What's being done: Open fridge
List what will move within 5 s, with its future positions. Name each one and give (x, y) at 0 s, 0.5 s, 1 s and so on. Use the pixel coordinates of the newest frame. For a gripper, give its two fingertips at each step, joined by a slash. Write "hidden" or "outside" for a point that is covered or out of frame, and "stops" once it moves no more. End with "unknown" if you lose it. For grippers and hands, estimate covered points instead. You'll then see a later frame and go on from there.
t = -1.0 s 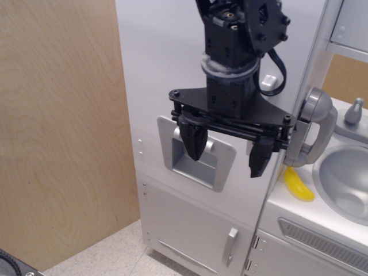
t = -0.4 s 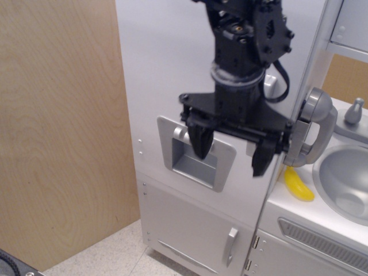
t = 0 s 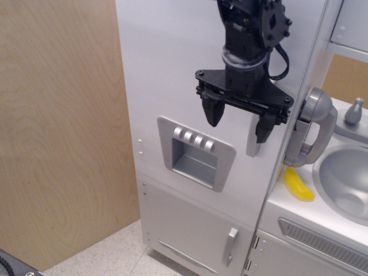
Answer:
white fridge door with gray handle and dispenser: (210, 99) (210, 99) (210, 99) (201, 105) (200, 106) (200, 106) (200, 106) (200, 106) (188, 112) (138, 122) (87, 132)
black two-finger gripper: (214, 126)/(260, 143) (236, 117)/(277, 133) (248, 116)/(267, 123) (223, 136)/(241, 143) (217, 171)/(261, 193) (281, 179)/(328, 203) (327, 172)/(367, 199) (285, 146)/(326, 178) (251, 122)/(285, 154) (184, 135)/(225, 162) (117, 148)/(165, 170)

